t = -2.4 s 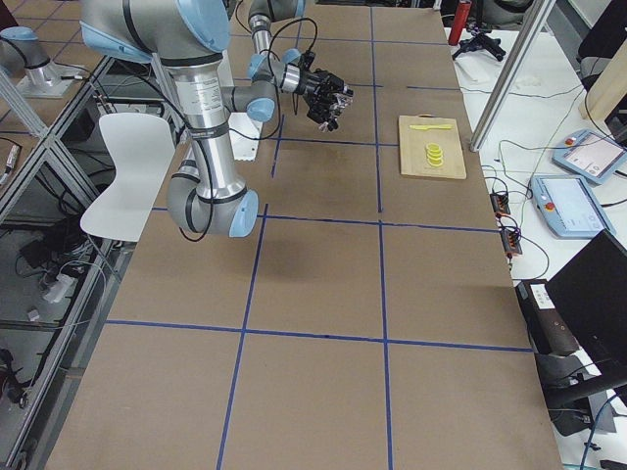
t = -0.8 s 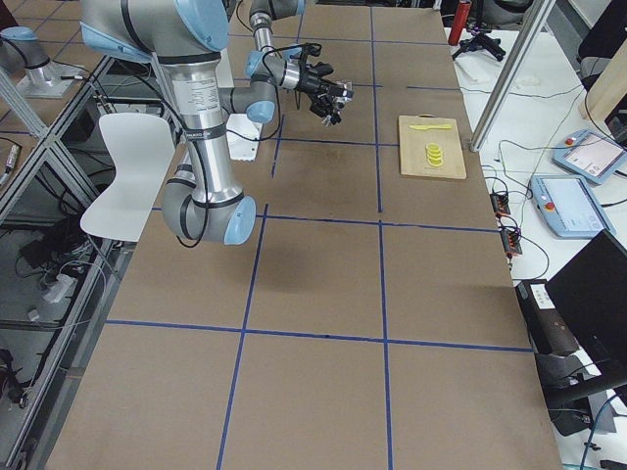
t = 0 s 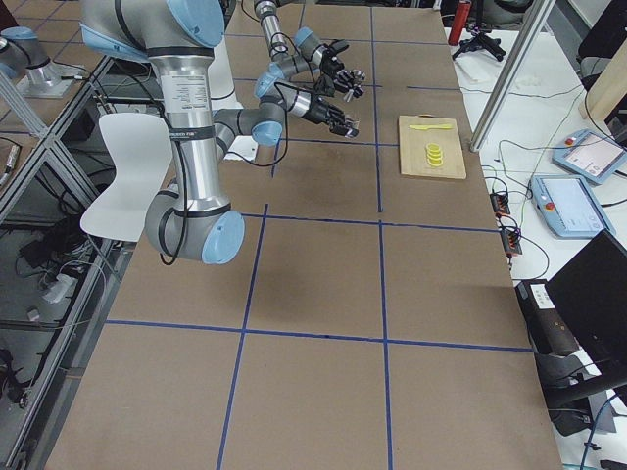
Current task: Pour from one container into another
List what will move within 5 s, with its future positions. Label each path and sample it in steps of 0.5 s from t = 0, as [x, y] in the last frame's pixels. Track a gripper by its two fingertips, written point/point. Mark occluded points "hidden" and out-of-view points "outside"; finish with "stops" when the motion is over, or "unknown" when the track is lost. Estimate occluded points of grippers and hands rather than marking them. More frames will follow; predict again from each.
clear glass cup: [351, 127] [355, 146] [359, 165] [355, 177] [342, 182] [336, 192] [334, 190] [333, 181] stops
steel jigger: [353, 88] [368, 71] [382, 53] [389, 41] [387, 34] [388, 21] [384, 22] [376, 31] [369, 41] [362, 50] [355, 60]
robot's left gripper: [361, 97]/[358, 99] [380, 80]/[378, 82] [395, 61]/[393, 63] [397, 46]/[396, 49] [394, 41]/[394, 43] [396, 26]/[396, 27] [392, 28]/[393, 29] [383, 36]/[383, 37] [375, 42]/[376, 43] [366, 54]/[367, 56] [361, 62]/[362, 65]
robot's right gripper: [354, 126]/[357, 134] [360, 151]/[362, 160] [369, 167]/[368, 177] [363, 180]/[361, 190] [348, 182]/[346, 192] [344, 189]/[341, 200] [341, 186]/[339, 197] [341, 177]/[338, 188] stops

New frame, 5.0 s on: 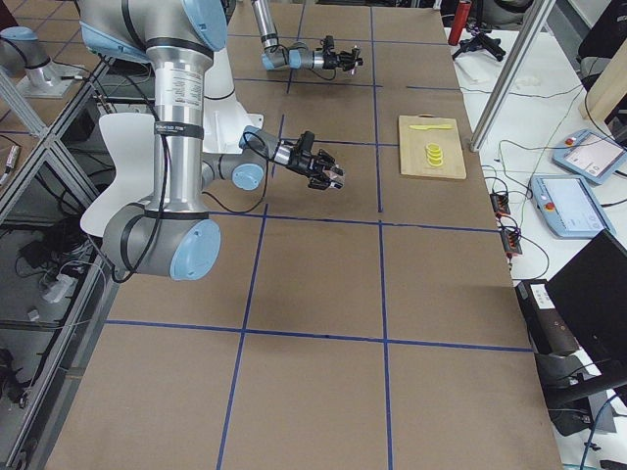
clear glass cup: [336, 177] [336, 177] [337, 177] [337, 177] [337, 177] [337, 177] [337, 178] [337, 178] [337, 183] [337, 188] [335, 198]
robot's left gripper: [361, 63]/[361, 65] [359, 68]/[359, 70] [359, 69]/[359, 71] [359, 69]/[359, 72] [359, 69]/[359, 72] [358, 68]/[359, 73] [356, 67]/[358, 77] [354, 66]/[355, 76] [351, 66]/[352, 76] [347, 63]/[347, 73] [344, 61]/[344, 71]
robot's right gripper: [344, 175]/[342, 187] [345, 175]/[343, 186] [345, 175]/[343, 187] [345, 175]/[343, 187] [346, 175]/[343, 186] [346, 175]/[343, 186] [346, 175]/[343, 186] [345, 176]/[343, 187] [345, 178]/[343, 189] [345, 184]/[343, 195] [345, 197]/[342, 208]

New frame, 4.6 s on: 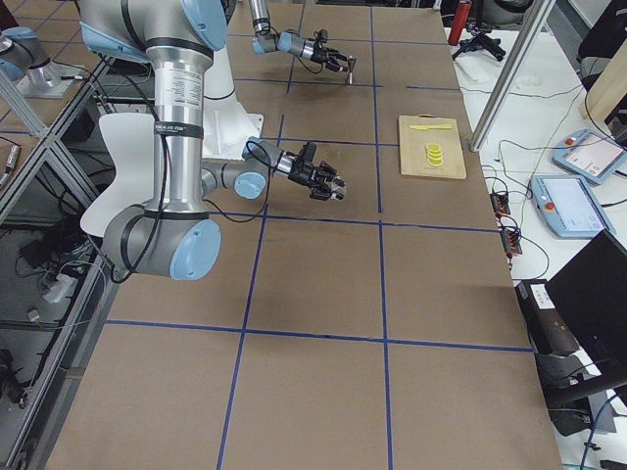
clear glass cup: [337, 189] [334, 200] [332, 206] [329, 212] [327, 217] [327, 219] stops
robot's left gripper: [346, 62]/[347, 72] [343, 60]/[343, 70] [338, 61]/[336, 71] [334, 63]/[332, 72] [333, 61]/[331, 70] [333, 61]/[331, 70] [332, 60]/[330, 69] [331, 59]/[329, 68] [330, 59]/[327, 67] [322, 54]/[318, 60] [316, 50]/[311, 53]
robot's right gripper: [346, 186]/[343, 197] [344, 200]/[341, 210] [339, 209]/[336, 220] [337, 212]/[334, 223] [335, 215]/[332, 226] [333, 217]/[330, 227] [332, 215]/[328, 230] [328, 211]/[323, 231] [320, 207]/[315, 227] [311, 197]/[306, 218] [303, 188]/[299, 208]

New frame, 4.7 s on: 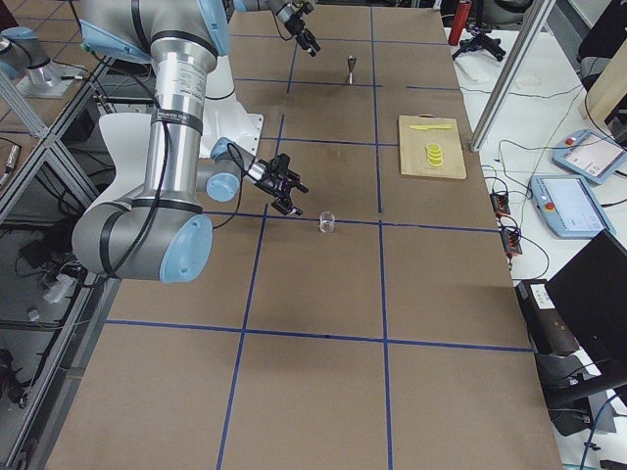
robot's left gripper: [318, 53]/[314, 58] [315, 46]/[310, 49] [334, 41]/[329, 44] [356, 25]/[349, 31] [378, 6]/[370, 16] outside/[374, 3] outside outside outside outside outside
robot's right gripper: [307, 193]/[301, 213] [306, 186]/[301, 206] [316, 185]/[314, 205] [322, 187]/[324, 209] [325, 205]/[328, 230] [317, 238]/[323, 265] [314, 259]/[318, 291] [317, 272]/[320, 304] [313, 281]/[313, 314] [312, 287]/[311, 321] [316, 290]/[312, 325]

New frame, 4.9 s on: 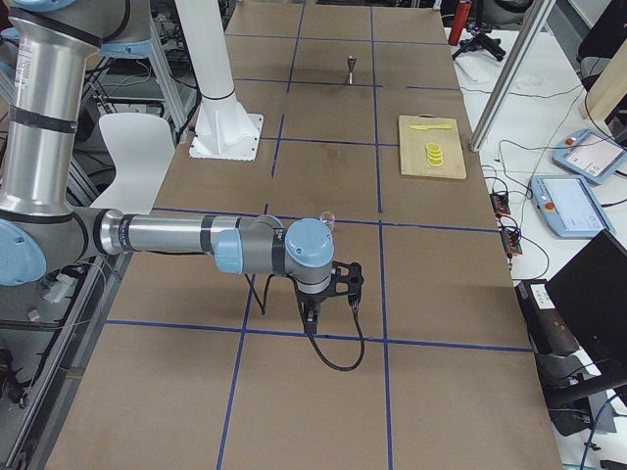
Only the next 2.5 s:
robot's right gripper: [314, 291]/[312, 325] [320, 289]/[314, 323] [325, 294]/[319, 328] stops

